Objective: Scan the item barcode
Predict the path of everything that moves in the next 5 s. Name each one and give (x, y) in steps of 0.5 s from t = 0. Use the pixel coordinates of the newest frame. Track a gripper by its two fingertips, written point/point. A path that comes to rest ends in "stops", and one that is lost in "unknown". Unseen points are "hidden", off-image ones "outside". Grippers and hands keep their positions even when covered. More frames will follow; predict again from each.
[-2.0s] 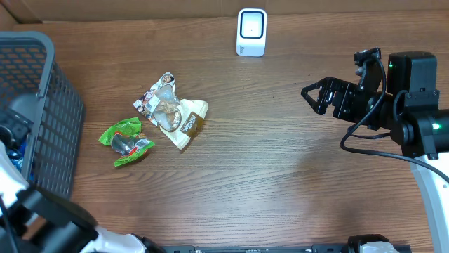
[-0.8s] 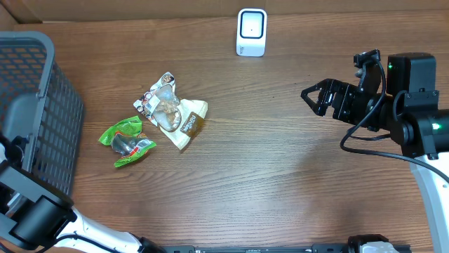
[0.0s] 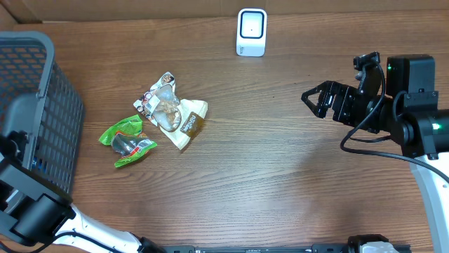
blue Oreo pack: (29, 153) (31, 150) (26, 124) (20, 65) (145, 72) (165, 116) (169, 131) stops
robot's left gripper: (18, 175)/(38, 152) (40, 172)/(42, 171) (15, 124)/(15, 123) (34, 51)/(35, 51) (147, 88)/(148, 88) (154, 116)/(175, 110) (109, 55)/(138, 45) outside outside/(4, 113) outside/(11, 137) outside/(5, 142)

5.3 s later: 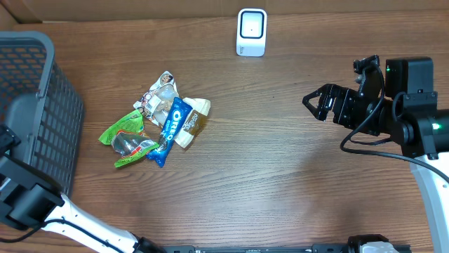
teal snack packet: hidden (10, 155) (22, 146) (25, 143) (28, 140) (32, 136) (3, 76) (102, 89) (158, 123) (183, 153) (192, 160)
robot's left gripper: outside/(12, 148) (7, 154)/(7, 154) (29, 124)/(29, 124) outside/(21, 110) (18, 155)/(34, 140) (31, 142)/(31, 142) outside (126, 83)/(126, 83) (158, 128)/(158, 127) (149, 108)/(174, 105) (131, 83)/(168, 86)
robot's right gripper: (303, 102)/(333, 110) (303, 101)/(333, 110) (303, 97)/(332, 105) (303, 98)/(332, 106) (303, 98)/(332, 106) (303, 98)/(332, 106) (303, 99)/(332, 107) (303, 97)/(332, 105) (303, 97)/(332, 105) (303, 95)/(331, 102) (279, 103)/(307, 106)

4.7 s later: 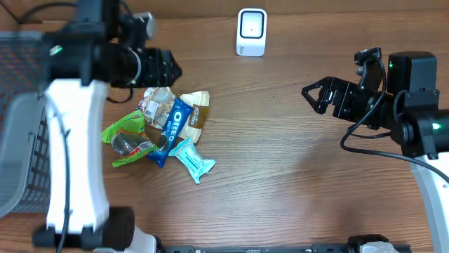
teal snack packet: (192, 160) (192, 160) (192, 160) (192, 160) (193, 161) (194, 163) (207, 160) (220, 156) (235, 152) (256, 148) (278, 144)
robot's left gripper: (150, 72)/(177, 70) (130, 97)/(170, 97) (138, 97)/(177, 95) (139, 87)/(177, 84) (138, 88)/(176, 86) stops
robot's right gripper: (302, 93)/(331, 99) (257, 116)/(282, 121) (220, 142)/(242, 146) (201, 140)/(221, 141) (193, 161)/(209, 162) (214, 162)/(214, 162) (190, 163)/(210, 162) (207, 165)/(207, 165) (251, 143)/(251, 143) (271, 133)/(277, 133) (295, 113)/(319, 119)

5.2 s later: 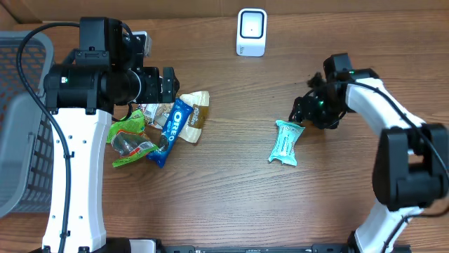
teal snack packet: (286, 143) (285, 148) (283, 152) (282, 152) (290, 144) (293, 131) (279, 128) (272, 145) stops
robot's right gripper: (290, 120)/(311, 124) (285, 130)/(294, 131) (278, 140)/(295, 140) (282, 140)/(283, 140) (293, 124)/(293, 124) (299, 110)/(299, 110) (271, 122)/(273, 122) (248, 152)/(262, 144) (259, 102)/(286, 103) (288, 104)/(310, 110) (290, 126)/(310, 133)

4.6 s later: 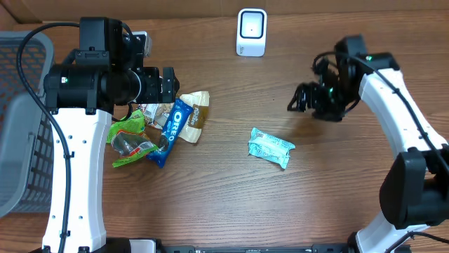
teal snack packet: (271, 148) (271, 148) (271, 148) (269, 148) (265, 147) (265, 146) (262, 147) (261, 139) (263, 127) (270, 127) (268, 147)
robot's right gripper: (288, 112)/(310, 118) (290, 126)/(310, 134) (284, 139)/(302, 147) (278, 143)/(289, 151) (273, 144)/(283, 149) (276, 129)/(288, 133) (269, 139)/(283, 144) (270, 143)/(272, 144) (278, 124)/(278, 124) (277, 114)/(277, 114) (297, 122)/(304, 123)

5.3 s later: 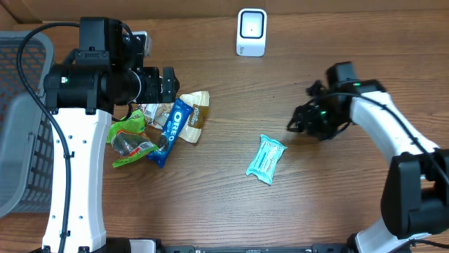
teal snack packet: (266, 160) (264, 161) (271, 159) (295, 148) (305, 127) (302, 109) (303, 109) (303, 109) (297, 113) (281, 122) (276, 126)
robot's right gripper: (286, 130)/(304, 134) (262, 147)/(283, 151) (270, 149)/(273, 149) (294, 129)/(296, 129) (315, 119)/(316, 119) (300, 106)/(300, 106) (301, 98)/(301, 98) (304, 104)/(304, 104) (297, 112)/(297, 112) (272, 126)/(277, 123) (242, 148)/(264, 135)

